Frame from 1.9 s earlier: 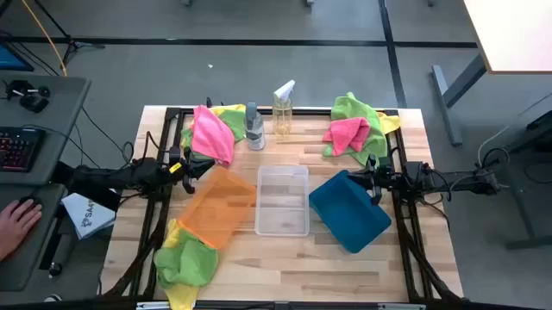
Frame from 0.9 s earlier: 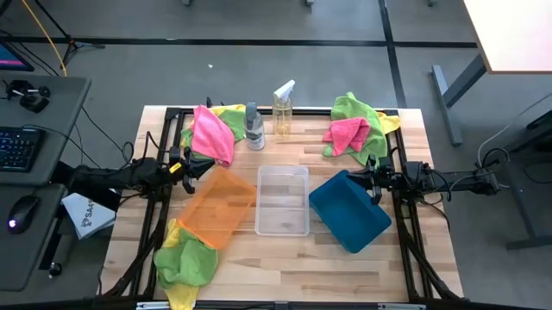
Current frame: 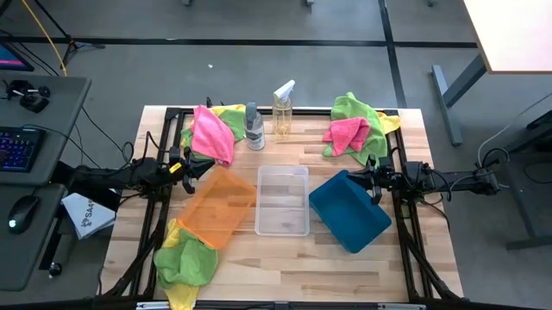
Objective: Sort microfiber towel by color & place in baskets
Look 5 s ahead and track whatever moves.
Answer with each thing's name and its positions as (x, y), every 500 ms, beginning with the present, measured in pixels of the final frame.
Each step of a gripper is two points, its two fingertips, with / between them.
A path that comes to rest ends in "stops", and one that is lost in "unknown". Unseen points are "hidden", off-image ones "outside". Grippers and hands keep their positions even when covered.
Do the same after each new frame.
robot's right gripper: (346, 176)/(346, 176) (346, 175)/(346, 175) (346, 176)/(346, 176) (346, 175)/(346, 175) (346, 175)/(346, 175) (346, 175)/(346, 175) (346, 175)/(346, 175) (346, 176)/(346, 175) (346, 176)/(346, 175) (359, 148)/(359, 148) (354, 130)/(355, 131)

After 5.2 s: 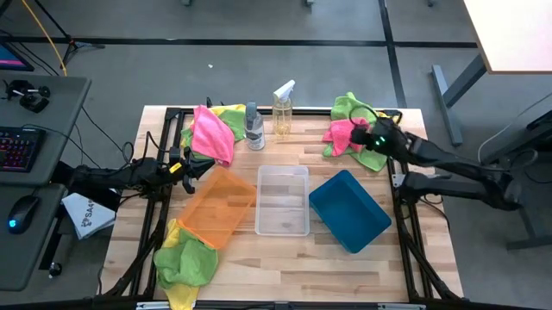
pink towel: (347, 134) (347, 134) (344, 133) (336, 125) (304, 185) (297, 190) (290, 194) (283, 199) stops
robot's left gripper: (215, 162)/(215, 162) (215, 162)/(215, 162) (215, 162)/(215, 162) (215, 162)/(215, 162) (215, 162)/(215, 162) (215, 162)/(215, 162) (215, 162)/(215, 162) (215, 162)/(215, 162) (215, 162)/(215, 162) (201, 137)/(201, 137) (212, 145)/(219, 149)
robot's right gripper: (351, 131)/(358, 134) (348, 128)/(357, 134) (345, 124)/(353, 130) (335, 110)/(335, 110) (304, 172)/(304, 172) (284, 195)/(284, 195) (297, 194)/(297, 194) (283, 195)/(283, 195) (288, 201)/(289, 188) (290, 176)/(294, 164) (290, 166)/(295, 155)

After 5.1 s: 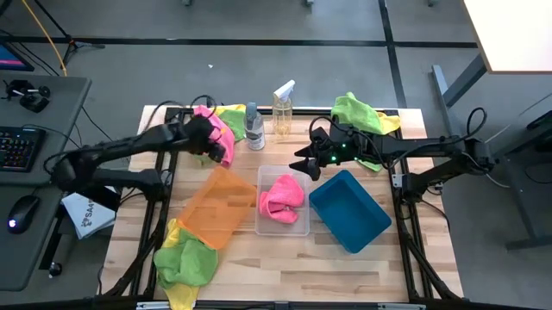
pink towel: (212, 136) (213, 136) (216, 136) (234, 154) (269, 192) (280, 196) stops
robot's left gripper: (211, 145)/(219, 149) (217, 139)/(225, 143) (221, 139)/(222, 139) (213, 153)/(213, 153) (271, 181)/(271, 181) (281, 193)/(281, 193) (284, 196)/(284, 197) (274, 169)/(277, 179) (247, 142)/(251, 151) (241, 148)/(245, 157) (228, 140)/(231, 149)
robot's right gripper: (290, 166)/(295, 155) (289, 165)/(295, 155) (289, 165)/(295, 156) (294, 162)/(295, 152) (313, 138)/(313, 127) (313, 143)/(314, 131) (313, 140)/(315, 129) (321, 137)/(333, 132) (346, 140)/(361, 139) (336, 149)/(351, 146) (336, 152)/(337, 152)

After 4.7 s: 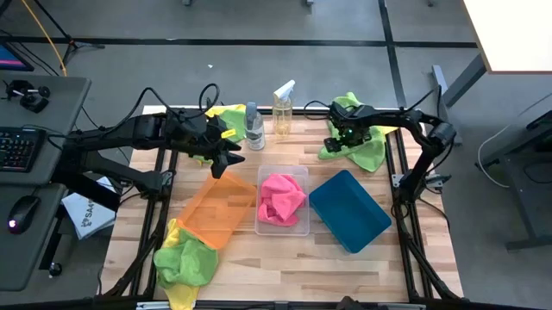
green towel: (354, 134) (342, 134) (331, 174) (344, 199) (368, 215) (367, 218) (355, 215) (350, 214) stops
robot's left gripper: (240, 149)/(244, 158) (214, 123)/(219, 132) (210, 103)/(217, 113) (214, 104)/(221, 114) (214, 104)/(221, 113) (214, 104)/(221, 113) (214, 103)/(221, 113) (214, 104)/(222, 114) (195, 134)/(205, 139) (188, 148)/(198, 148) (182, 144)/(193, 143)
robot's right gripper: (335, 153)/(347, 149) (334, 145)/(335, 145) (337, 161)/(337, 161) (372, 210)/(372, 210) (401, 219)/(401, 219) (363, 195)/(363, 195) (343, 206)/(344, 206) (340, 198)/(349, 190) (334, 178)/(343, 171) stops

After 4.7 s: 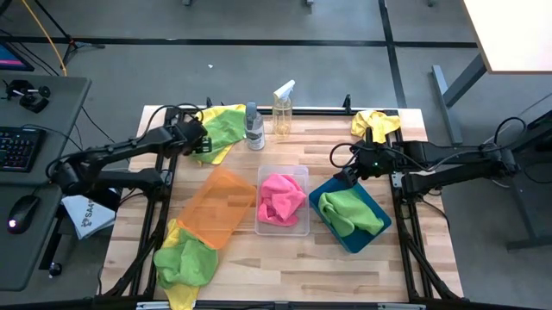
green towel: (215, 134) (215, 134) (215, 134) (215, 134) (211, 132) (244, 152) (274, 168) (293, 164) (310, 164) (324, 182) (339, 200)
robot's left gripper: (187, 147)/(198, 146) (178, 144)/(189, 142) (183, 150)/(193, 146) (194, 143)/(195, 142) (198, 116)/(198, 116) (208, 114)/(208, 114) (281, 130)/(281, 130) (297, 127)/(297, 127) (259, 124)/(260, 127) (232, 103)/(235, 107) (232, 106)/(234, 109)
robot's right gripper: (334, 176)/(343, 170) (334, 173)/(344, 167) (334, 173)/(344, 168) (334, 174)/(344, 168) (331, 172)/(340, 166) (318, 159)/(320, 151) (298, 166)/(298, 156) (285, 158)/(289, 147) (325, 162)/(325, 162) (348, 186)/(348, 185) (348, 215)/(348, 215)

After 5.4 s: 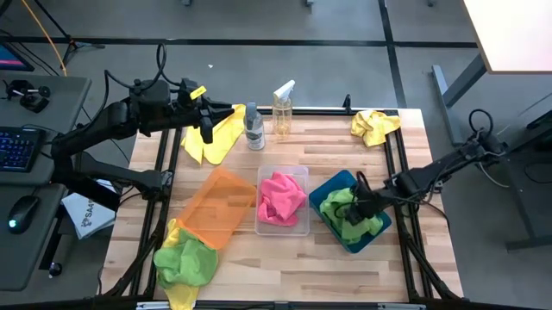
green towel: (186, 261) (186, 261) (186, 261) (186, 261) (186, 261) (186, 261) (185, 260) (210, 231) (301, 169) (342, 196) (347, 205)
robot's left gripper: (232, 106)/(234, 110) (217, 104)/(220, 107) (216, 111)/(219, 115) (218, 162)/(218, 166) (189, 245)/(189, 257) (178, 267)/(178, 281) (175, 278)/(175, 279) (211, 204)/(211, 204) (301, 158)/(301, 158) (341, 174)/(341, 174) (353, 205)/(353, 205)
robot's right gripper: (345, 219)/(348, 218) (359, 213)/(368, 207) (350, 206)/(350, 206) (340, 174)/(344, 171) (333, 177)/(342, 168) (331, 175)/(340, 165) (328, 175)/(337, 166) (319, 171)/(323, 160) (337, 146)/(339, 136) (362, 123)/(364, 114) (358, 124)/(362, 115)

